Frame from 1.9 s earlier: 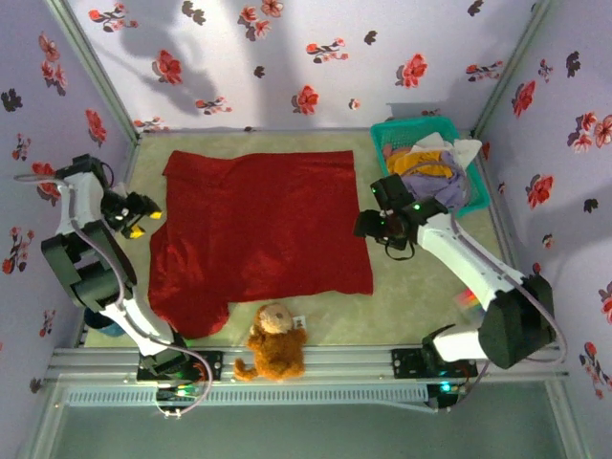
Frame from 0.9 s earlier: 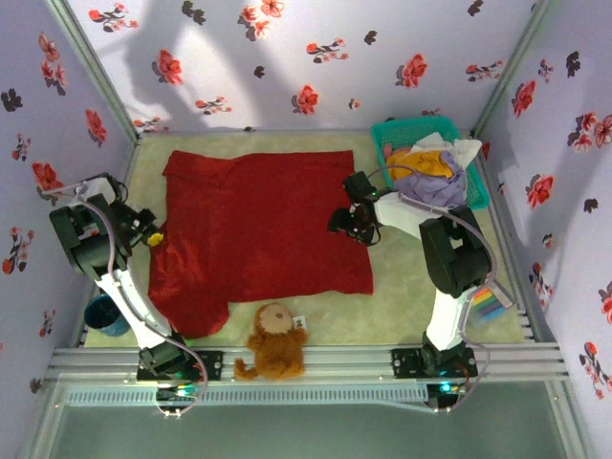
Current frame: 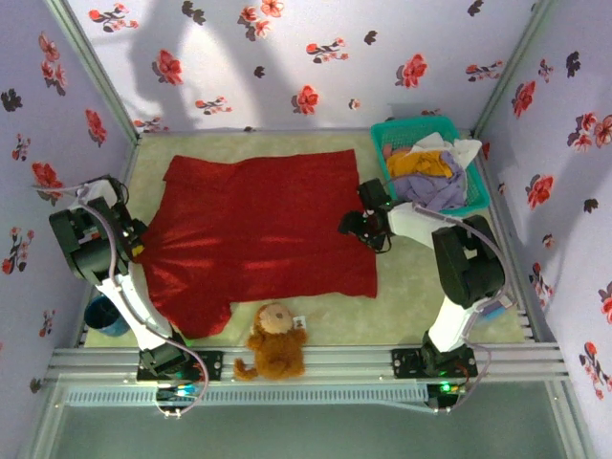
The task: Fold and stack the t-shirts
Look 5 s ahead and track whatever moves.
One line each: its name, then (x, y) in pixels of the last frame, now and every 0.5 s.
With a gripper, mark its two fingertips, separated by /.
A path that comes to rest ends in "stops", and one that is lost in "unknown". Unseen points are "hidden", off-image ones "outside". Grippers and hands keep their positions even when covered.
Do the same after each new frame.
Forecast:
robot's left gripper: (136, 254)/(136, 254) (134, 226)/(141, 221) (151, 246)/(168, 236) (160, 267)/(178, 257) (162, 284)/(181, 274) (165, 305)/(182, 292) (162, 305)/(175, 294) (165, 307)/(176, 298) (171, 289)/(171, 289) (169, 274)/(169, 274) (169, 244)/(169, 244)
robot's right gripper: (345, 232)/(367, 242) (349, 237)/(372, 248) (376, 270)/(393, 277) (378, 296)/(390, 301) (375, 301)/(382, 304) (375, 295)/(375, 295) (376, 291)/(376, 291) (380, 290)/(380, 291) (381, 286)/(381, 287) (385, 273)/(385, 273) (377, 241)/(377, 242)

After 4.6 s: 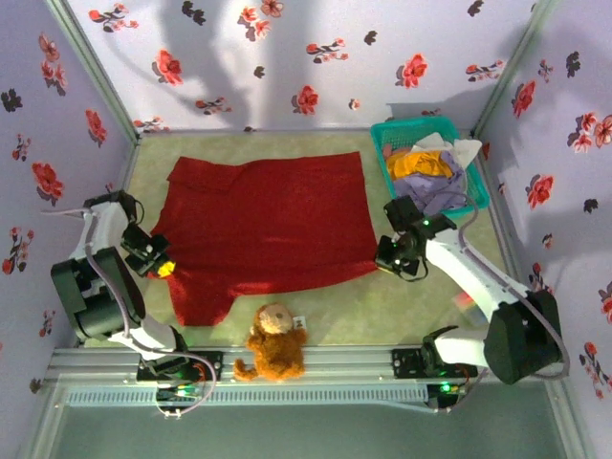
red t-shirt: (258, 231) (259, 223) (260, 215) (261, 210) stops
robot's left gripper: (170, 271)/(170, 271) (171, 239)/(171, 239) (178, 226)/(179, 226) (173, 225)/(180, 217) (169, 228)/(179, 213) (181, 263)/(193, 249) (188, 228)/(188, 228) (189, 204)/(194, 190) (184, 210)/(191, 192) (190, 212)/(196, 194) (212, 169)/(214, 153)
robot's right gripper: (383, 266)/(384, 267) (376, 237)/(376, 237) (375, 220)/(376, 221) (366, 211)/(379, 214) (354, 205)/(371, 208) (341, 206)/(359, 210) (341, 209)/(359, 212) (342, 210)/(359, 214) (342, 214)/(360, 218) stops

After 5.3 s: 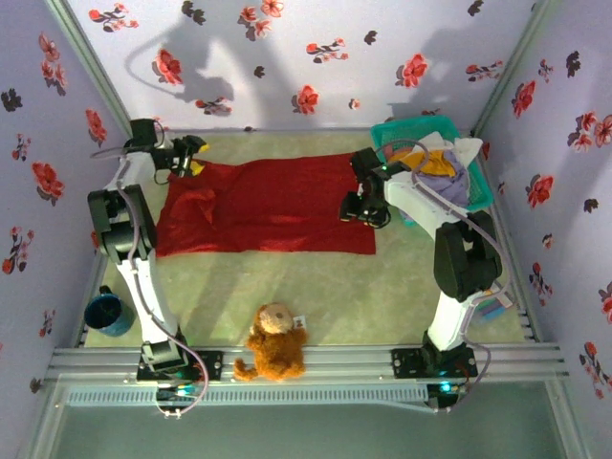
red t-shirt: (263, 208) (263, 208) (263, 208) (263, 208) (263, 208) (263, 208) (263, 208) (263, 208) (265, 215) (268, 230) (270, 246)
robot's left gripper: (203, 164)/(208, 148) (200, 199)/(214, 190) (207, 226)/(216, 221) (220, 216)/(220, 216) (231, 196)/(231, 196) (230, 188)/(239, 179) (203, 193)/(218, 185) (199, 223)/(199, 223) (196, 237)/(196, 236) (200, 264)/(200, 264) (185, 234)/(197, 223)
robot's right gripper: (347, 218)/(365, 222) (347, 219)/(365, 223) (347, 219)/(365, 223) (347, 219)/(365, 223) (346, 219)/(365, 223) (344, 222)/(363, 226) (326, 234)/(344, 237) (320, 226)/(325, 227) (324, 238)/(325, 239) (334, 265)/(334, 265) (324, 258)/(341, 260)

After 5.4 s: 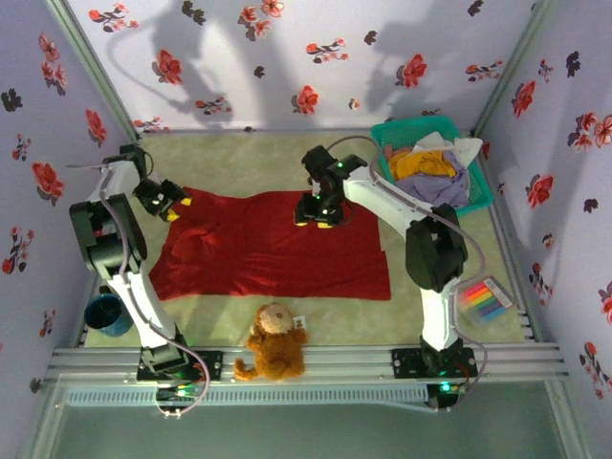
robot's left gripper: (179, 215)/(188, 204) (183, 219)/(190, 211) (184, 200)/(184, 200) (192, 177)/(195, 169) (189, 184)/(196, 175) (197, 223)/(206, 217) (206, 225)/(206, 224) (201, 218)/(201, 218) (195, 225)/(196, 224) (188, 217)/(188, 217) (181, 218)/(191, 210)
robot's right gripper: (302, 223)/(319, 226) (307, 220)/(324, 222) (309, 221)/(327, 223) (314, 230)/(331, 232) (308, 225)/(325, 227) (279, 214)/(295, 218) (266, 216)/(282, 220) (259, 214)/(275, 219) (261, 215)/(276, 220) (266, 222)/(281, 227) (267, 220)/(283, 224)

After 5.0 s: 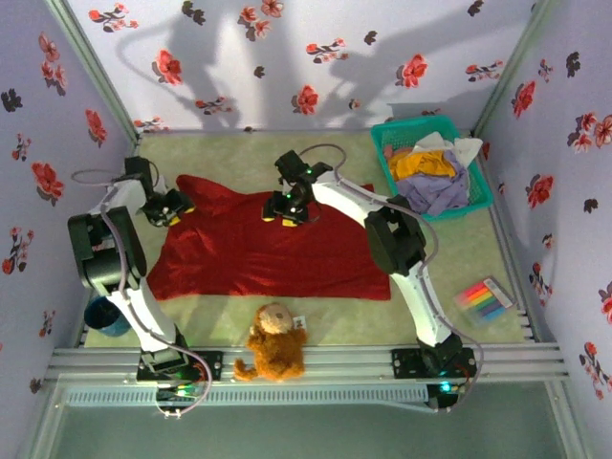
robot's left gripper: (180, 217)/(191, 209) (153, 228)/(157, 223) (161, 251)/(165, 247) (160, 254)/(164, 250) (160, 253)/(161, 252) (154, 248)/(154, 248) (155, 246)/(159, 242) (159, 249)/(161, 247) (158, 248)/(158, 248) (157, 247)/(160, 244) (162, 253)/(168, 247)
robot's right gripper: (267, 220)/(283, 224) (271, 224)/(287, 228) (275, 227)/(291, 230) (276, 227)/(292, 231) (284, 232)/(299, 238) stops

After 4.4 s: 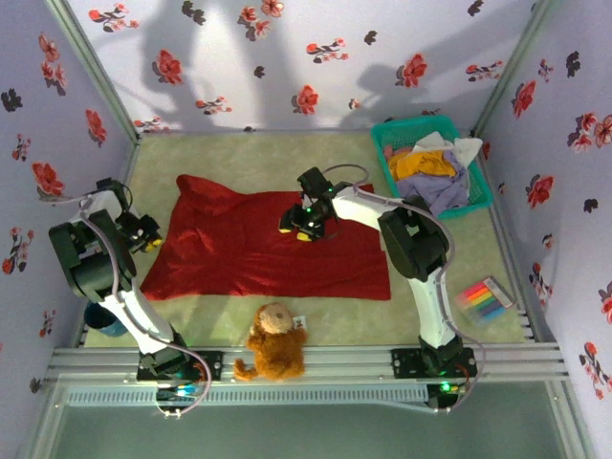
robot's left gripper: (155, 246)/(158, 244) (162, 252)/(168, 247) (160, 250)/(161, 249) (147, 252)/(147, 252) (139, 242)/(148, 233) (165, 189)/(174, 180) (187, 182)/(188, 181) (187, 176)/(188, 176) (188, 175)/(189, 175) (187, 172)/(187, 172) (184, 165)/(185, 165)
robot's right gripper: (284, 230)/(299, 237) (284, 230)/(299, 237) (284, 230)/(299, 237) (289, 229)/(303, 236) (295, 228)/(311, 235) (297, 208)/(313, 215) (335, 185)/(352, 193) (353, 182)/(368, 185) (355, 179)/(368, 181) (356, 186)/(361, 186) (363, 183)/(363, 183)

